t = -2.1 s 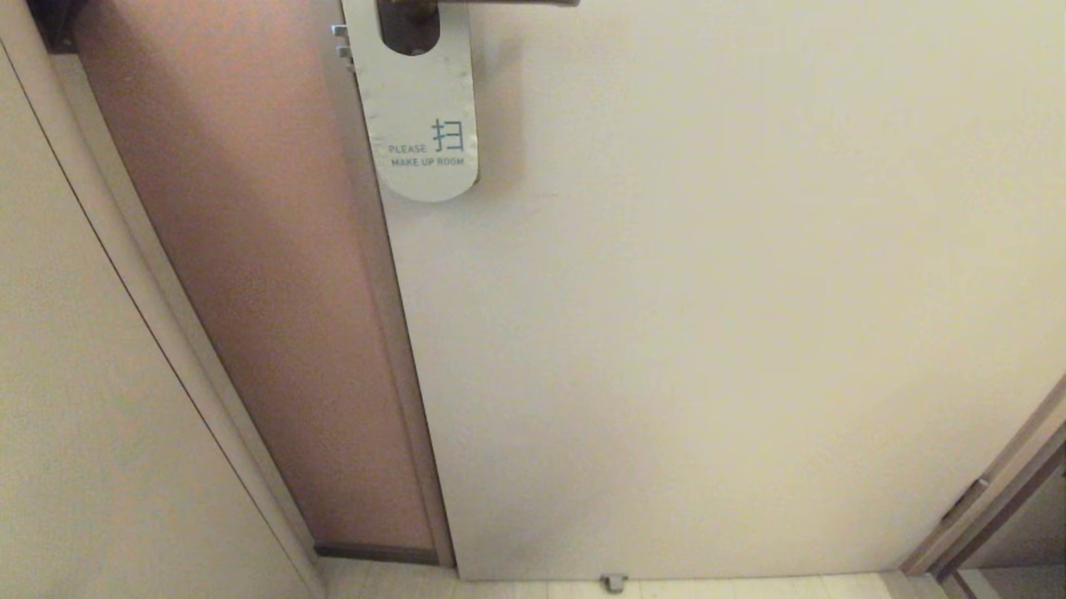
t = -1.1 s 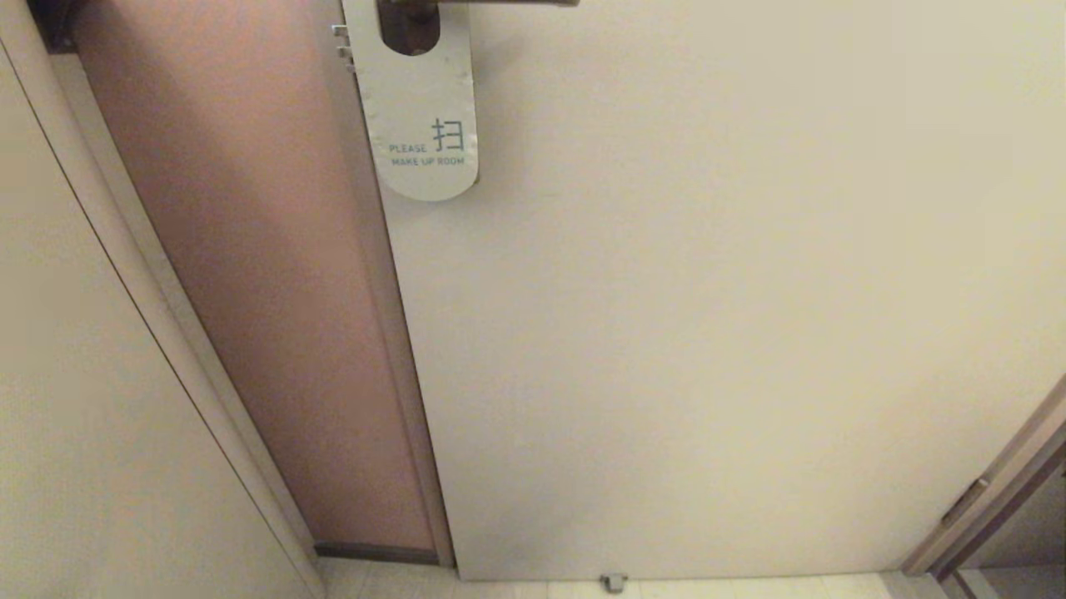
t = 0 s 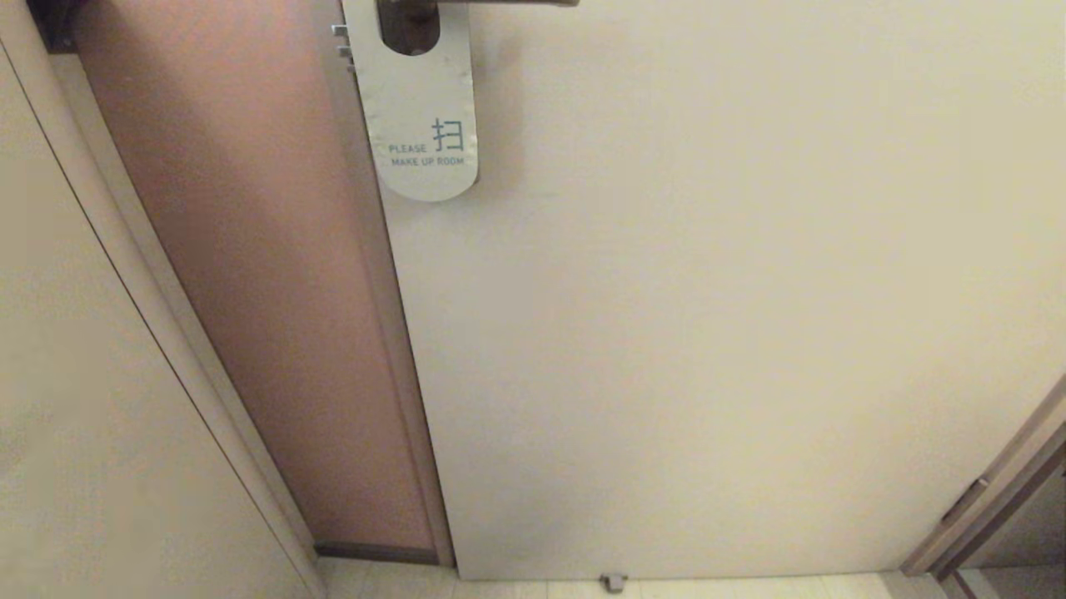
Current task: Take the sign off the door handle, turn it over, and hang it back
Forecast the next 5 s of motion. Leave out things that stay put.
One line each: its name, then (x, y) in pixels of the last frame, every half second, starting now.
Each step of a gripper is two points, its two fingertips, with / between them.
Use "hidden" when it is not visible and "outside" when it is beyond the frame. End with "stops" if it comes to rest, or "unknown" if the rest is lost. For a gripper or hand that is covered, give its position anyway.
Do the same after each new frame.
robot's left gripper: outside (126, 292)/(128, 292) (265, 235)/(266, 235) (314, 207)/(315, 207) (330, 140)/(330, 140) (319, 135)/(319, 135) (291, 139)/(284, 137) (307, 135)/(297, 140) (343, 115)/(332, 123) (365, 111)/(353, 120) (383, 113)/(370, 123)

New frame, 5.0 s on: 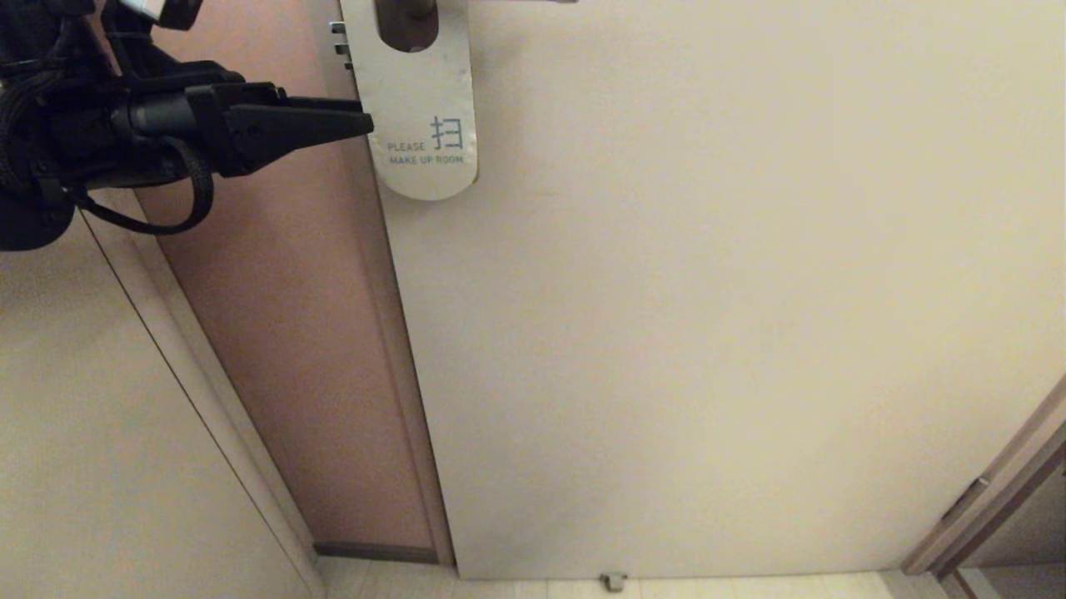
white door hanger sign: (416, 72) (416, 72) (416, 72) (416, 72) (416, 72) (413, 63) (409, 51) (419, 49) (429, 49) (451, 52) (488, 57)
robot's left gripper: (383, 113)/(370, 123) (401, 116)/(389, 126) (414, 122)/(405, 135) (432, 114)/(425, 124) (438, 113)/(431, 124) (438, 114)/(436, 118) (437, 98)/(437, 98) (446, 88)/(447, 88) (454, 96)/(455, 96) (475, 90)/(477, 90) (505, 92)/(508, 92)

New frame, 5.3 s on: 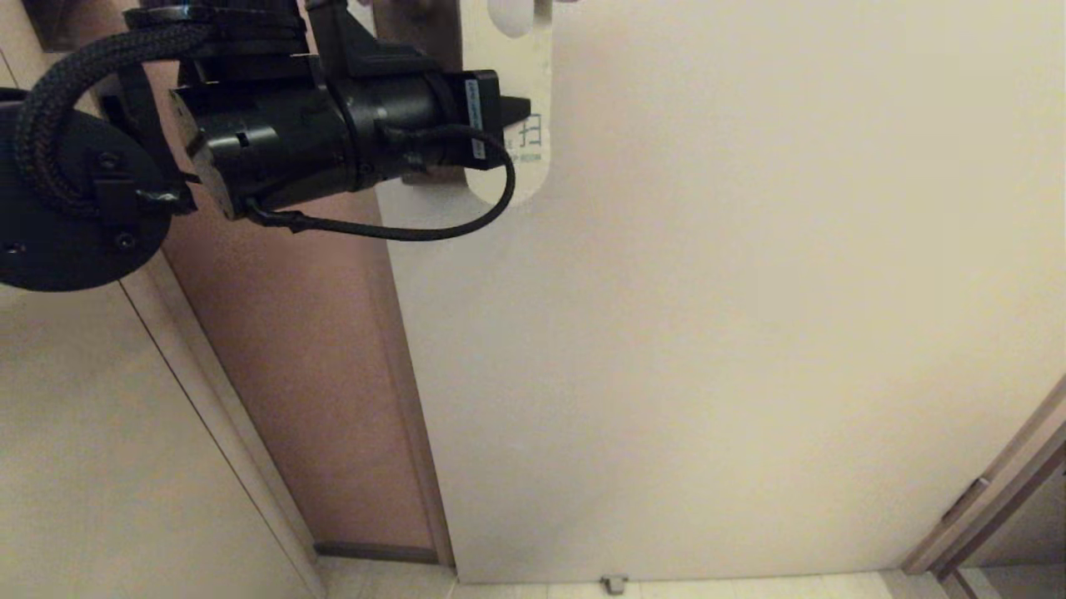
white door hanger sign: (508, 60) (524, 57) (539, 55) (554, 51) (580, 48) (625, 59) (607, 86) (590, 113) (560, 125) (613, 171) (642, 211)
robot's left gripper: (521, 105)/(524, 105) (529, 115)/(532, 116) (547, 100)/(550, 100) (560, 96)/(563, 96) (581, 97)/(584, 98) (655, 113)/(658, 114) (737, 202)/(742, 203) (705, 255)/(709, 256) (579, 200)/(581, 201) (640, 248)/(641, 250) (660, 278)/(661, 280)

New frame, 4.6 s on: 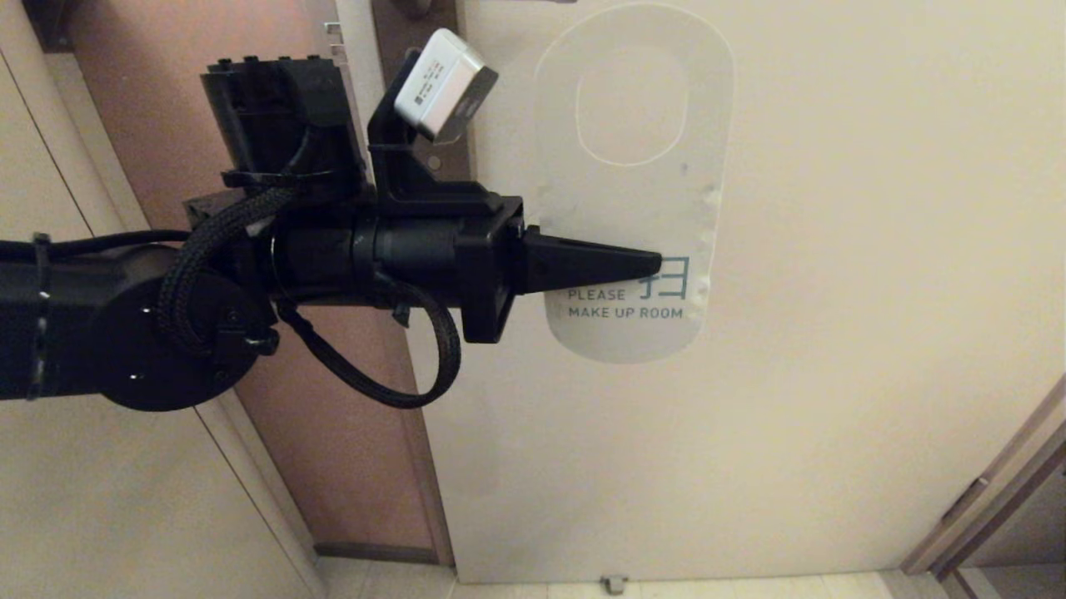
white door hanger sign: (631, 185) (645, 217) (645, 221) (643, 214) (642, 206) (644, 196) (653, 188) (670, 188) (699, 184) (722, 191) (736, 186)
robot's left gripper: (650, 259)/(651, 261) (661, 281)/(662, 283) (658, 281)/(659, 283) (658, 276)/(659, 277) (659, 271)/(660, 272) (660, 263)/(661, 265) (667, 253)/(668, 255) (690, 258)/(691, 260) (714, 258)/(716, 259) (732, 264)/(734, 266) (748, 268)/(750, 270)
robot's right gripper: outside outside outside outside outside outside (1029, 442)/(1031, 440) (924, 414)/(926, 407) (870, 421)/(884, 361) (819, 421)/(832, 336) (765, 436)/(771, 329)

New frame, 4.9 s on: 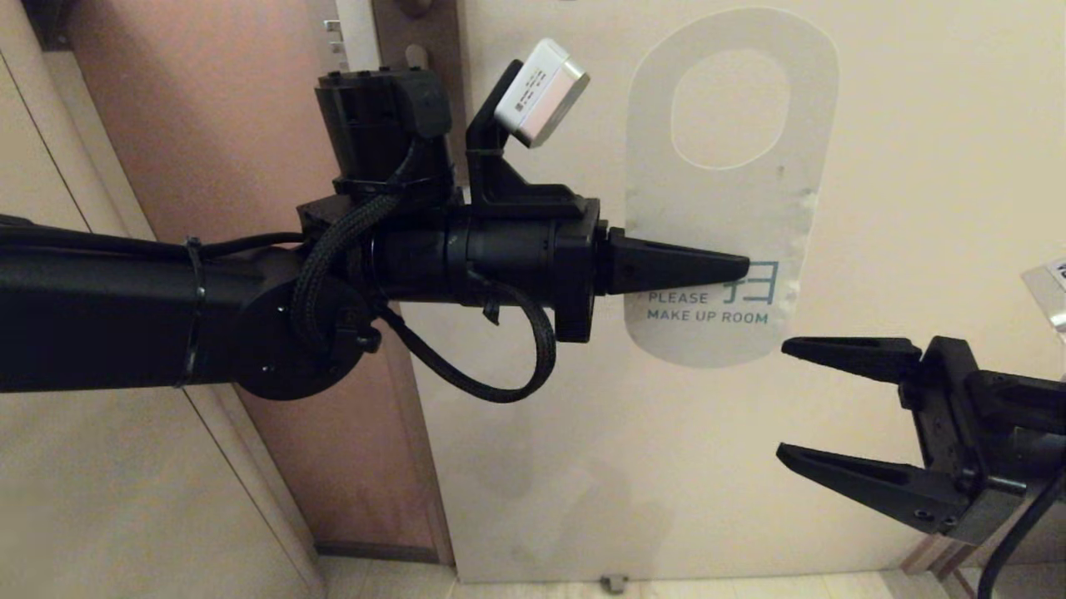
white door hanger sign: (726, 186) (762, 186) (766, 186) (768, 186) (768, 192) (768, 199) (761, 210) (746, 220) (737, 225) (732, 216) (729, 209)
robot's left gripper: (740, 265)/(741, 267) (770, 271)/(772, 273) (771, 270)/(773, 272) (773, 276)/(775, 278) (774, 273)/(775, 276) (772, 282)/(774, 285) (770, 292)/(771, 295) (754, 321)/(755, 324) (751, 324)/(755, 332) (731, 297)/(761, 358) (657, 284)/(684, 350)
robot's right gripper: (778, 442)/(784, 337) (722, 404)/(736, 300) (689, 405)/(706, 298) (688, 395)/(706, 290) (684, 389)/(703, 285) (677, 386)/(697, 285) (678, 369)/(692, 300) (687, 332)/(687, 329) stops

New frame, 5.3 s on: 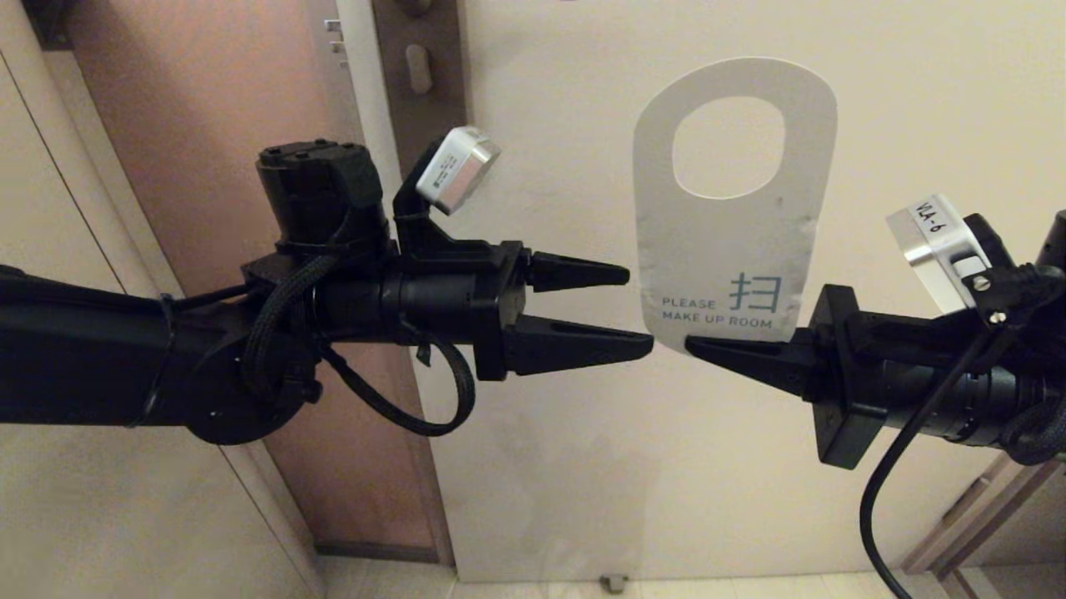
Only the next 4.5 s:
white door hanger sign: (731, 208) (734, 210) (737, 214) (737, 218) (736, 220) (733, 204) (726, 199) (715, 191) stops
robot's left gripper: (622, 277)/(647, 342) (598, 279)/(619, 356) (591, 295)/(600, 339) (569, 333)/(569, 335) (523, 320)/(524, 322) (424, 339)/(426, 340) (279, 369)/(280, 370) (178, 474)/(180, 474) (121, 597)/(123, 597) outside
robot's right gripper: (689, 332)/(689, 330) (691, 333)/(691, 330) (693, 333)/(693, 331) (699, 334)/(700, 332) (698, 335)/(699, 333) (696, 314)/(697, 312) (691, 305)/(692, 304) (681, 289)/(683, 287) stops

